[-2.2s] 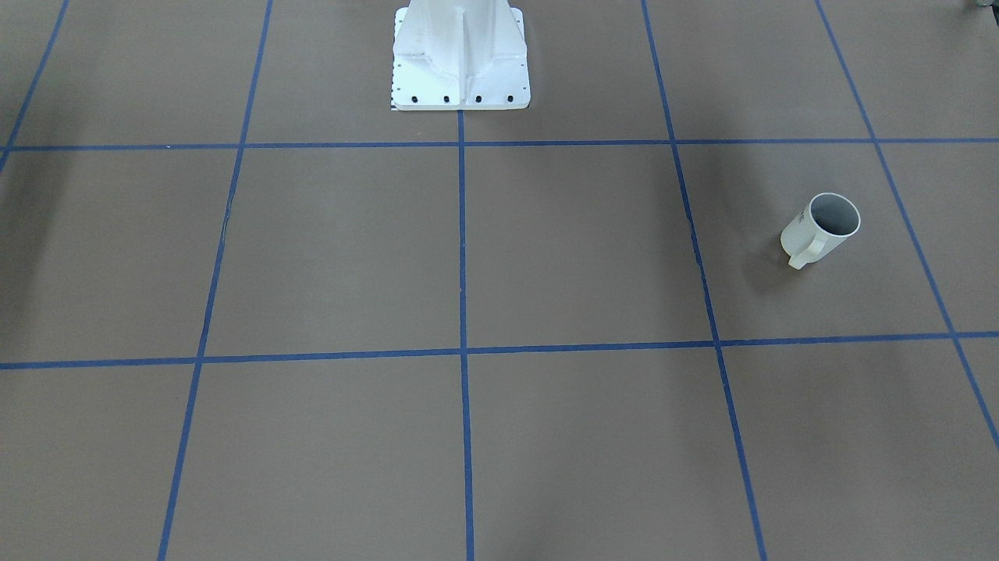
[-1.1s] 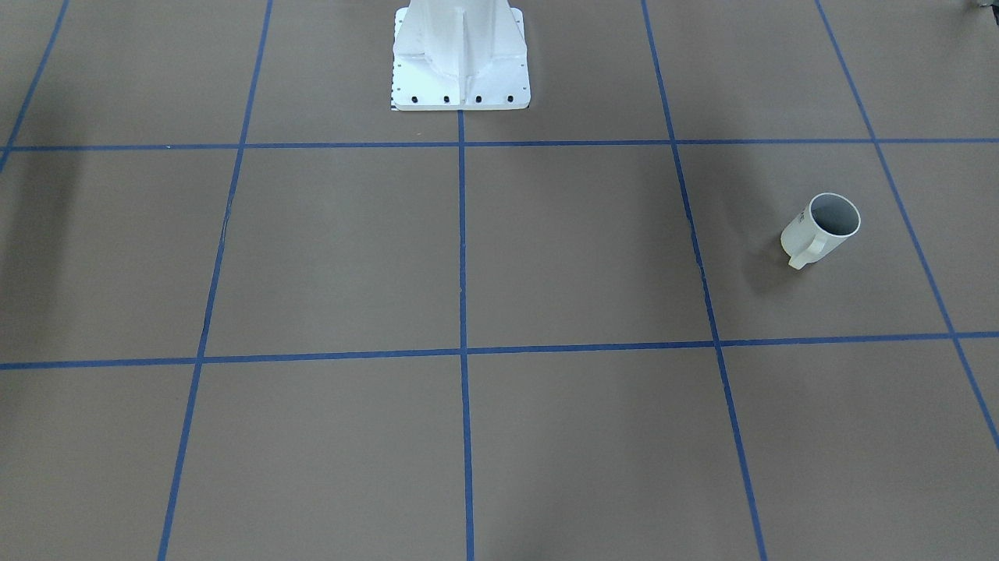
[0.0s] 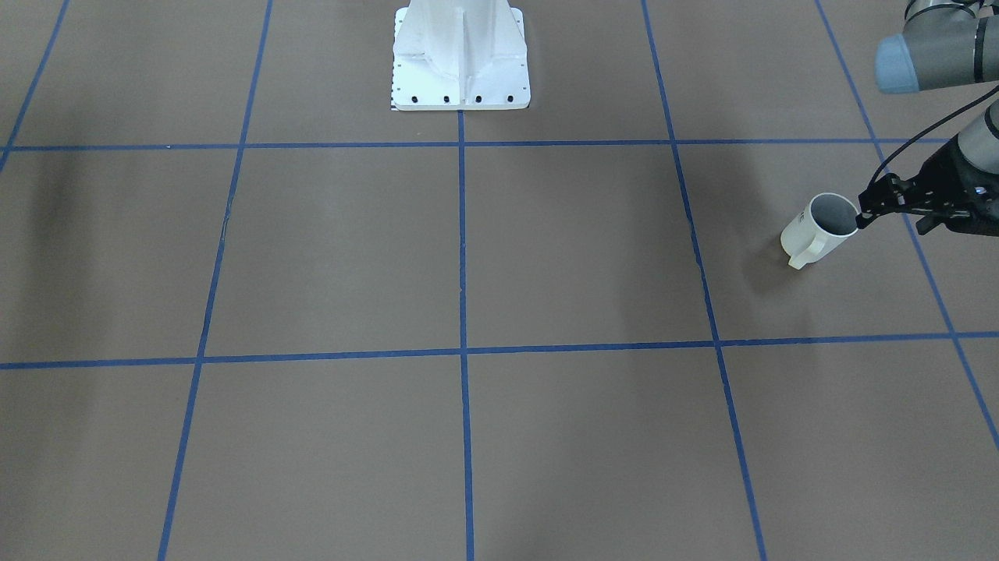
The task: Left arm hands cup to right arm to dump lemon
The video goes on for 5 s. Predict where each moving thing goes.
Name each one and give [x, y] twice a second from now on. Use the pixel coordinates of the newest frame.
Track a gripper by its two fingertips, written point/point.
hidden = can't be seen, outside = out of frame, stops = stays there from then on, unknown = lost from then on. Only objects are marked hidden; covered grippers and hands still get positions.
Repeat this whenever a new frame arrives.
white mug: [819, 229] [819, 229] [819, 229] [818, 228] [815, 225] [802, 254] [789, 285] [739, 310] [659, 325] [609, 322] [558, 318]
robot's left gripper: [915, 231]/[860, 225] [889, 232]/[835, 223] [873, 233]/[828, 225] [852, 233]/[834, 230] [844, 224]/[842, 224] [861, 237]/[859, 237] [836, 265]/[834, 266] [765, 297]/[764, 299] [675, 300]/[674, 302] [623, 298]/[622, 300] [579, 290]/[578, 292]
robot's right gripper: outside outside outside outside outside outside [77, 271]/outside [254, 285]/[176, 319] [374, 251]/[299, 286] [454, 217]/[388, 253] [475, 204]/[417, 234]

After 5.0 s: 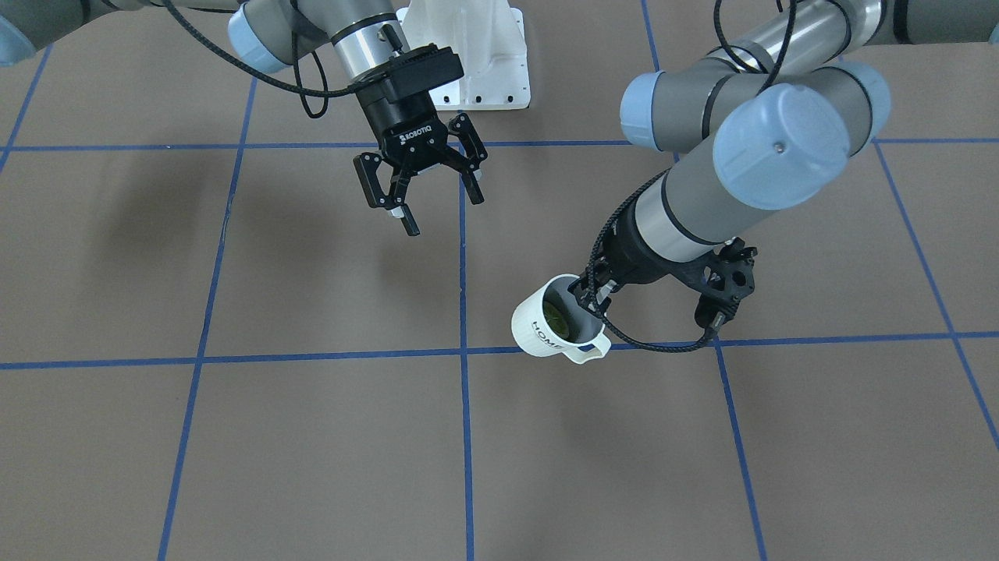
white mug: [557, 318] [530, 297] [503, 276] [481, 257] [469, 242] [465, 233] [464, 227] [463, 223] [462, 218] stops
lemon slices: [551, 323] [525, 301] [498, 279] [476, 259] [464, 242] [460, 233] [459, 227] [458, 223] [458, 218] stops
robot's left gripper: [578, 290]/[577, 292] [537, 275]/[536, 277] [516, 250]/[515, 252] [504, 233]/[502, 234] [490, 218]/[488, 219] [487, 208]/[485, 210] [486, 205]/[485, 206] [490, 199]/[488, 200] [488, 196]/[486, 198] stops

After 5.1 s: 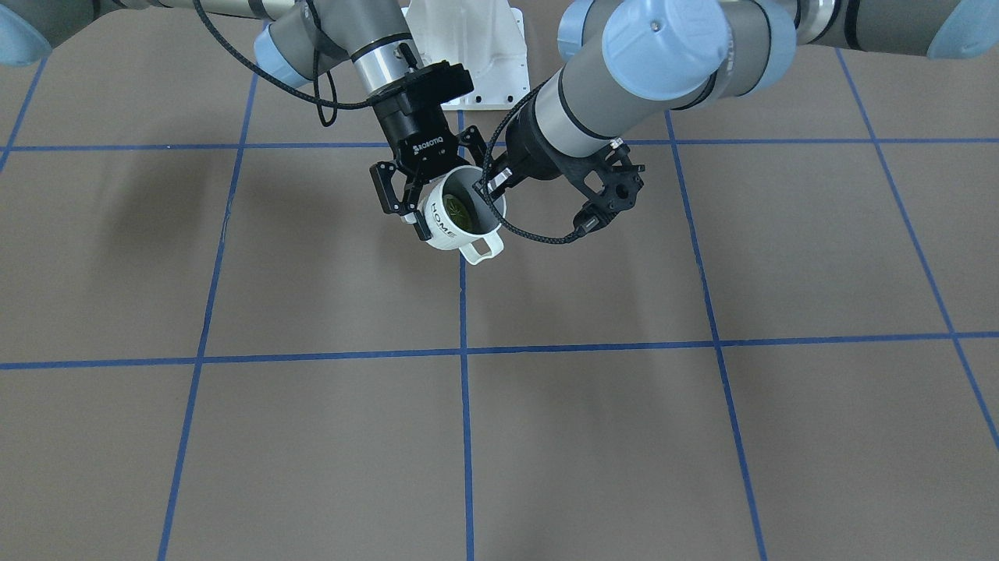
white mug: [462, 210] [463, 208] [464, 205] [438, 216] [408, 230] [301, 229] [154, 219] [8, 209] hidden hidden hidden
lemon slices: [457, 210] [457, 208] [457, 205] [434, 218] [406, 234] hidden hidden hidden hidden hidden hidden
robot's left gripper: [485, 189]/[483, 190] [484, 186]/[483, 188] [482, 181]/[480, 183] [499, 161]/[464, 188] [526, 181]/[478, 216] [559, 215]/[511, 248] [612, 255]/[561, 282] [661, 284]/[607, 306] stops
robot's right gripper: [485, 210]/[429, 238] [485, 210]/[429, 237] [485, 212]/[435, 237] [485, 211]/[434, 236] [462, 225]/[406, 249] [334, 275]/[271, 291] [175, 247]/[112, 261] [28, 210]/outside outside outside outside

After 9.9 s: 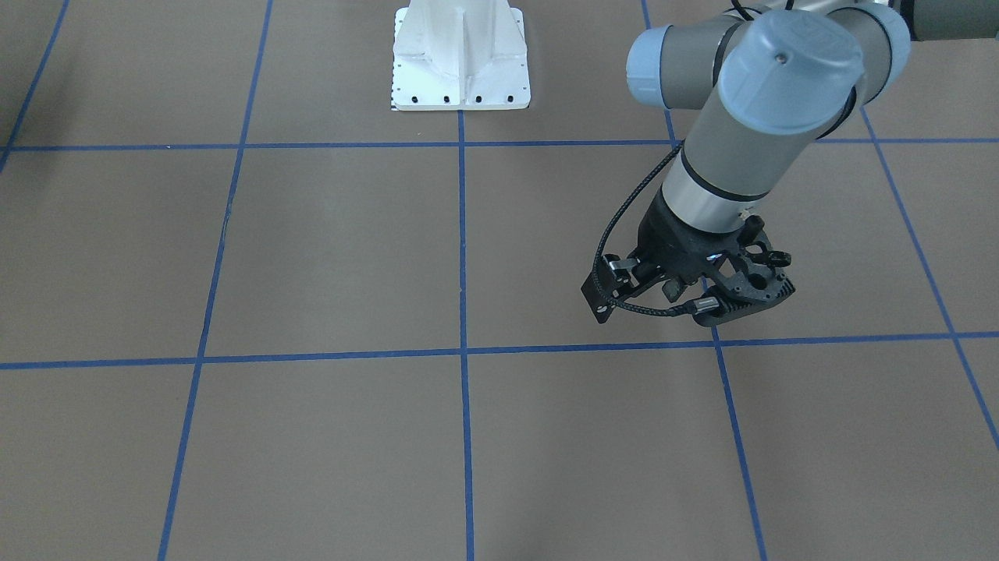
white mug: hidden hidden hidden hidden [142, 357] [221, 324] [340, 275] [391, 243] [400, 238] [409, 233] [412, 231]
robot's left gripper: [665, 298]/[601, 316] [667, 299]/[602, 317] [664, 302]/[601, 321] [666, 303]/[603, 323] [668, 303]/[606, 322] [640, 292]/[576, 307] [598, 265]/[533, 273] [549, 250]/[487, 257] [524, 240]/[462, 245] [497, 230]/[435, 232] [477, 226]/[430, 227]
robot's right gripper: outside outside outside outside [138, 369]/[51, 382] [291, 335]/[217, 344] [379, 289]/[313, 297] [418, 259]/[357, 263] [426, 254]/[366, 257] [430, 253]/[370, 256] [435, 251]/[375, 253]

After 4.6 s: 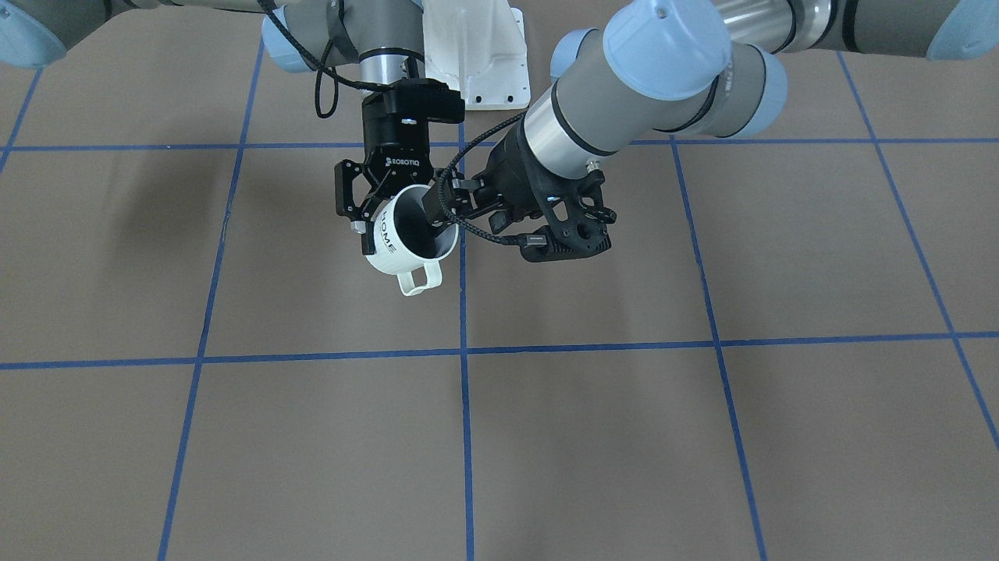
white mug: [410, 232] [413, 231] [414, 231] [414, 231] [412, 231] [411, 232] [410, 232] [409, 231] [485, 289] [572, 350] [730, 396]
robot's left gripper: [493, 228]/[431, 230] [472, 227]/[433, 228] [462, 228]/[439, 228] [451, 222]/[428, 221] [449, 224]/[426, 223] [449, 224]/[426, 224] [441, 223]/[437, 224] [443, 225]/[439, 226] [485, 264]/[482, 265] [607, 335]/[604, 336] [798, 380]/[794, 381]
robot's right gripper: [431, 252]/[371, 255] [435, 251]/[375, 253] [434, 251]/[374, 254] [434, 251]/[374, 254] [434, 251]/[374, 253] [432, 251]/[372, 254] [433, 251]/[371, 253] [434, 249]/[367, 252] [434, 247]/[366, 250] [430, 248]/[358, 257] [367, 285]/[288, 305]

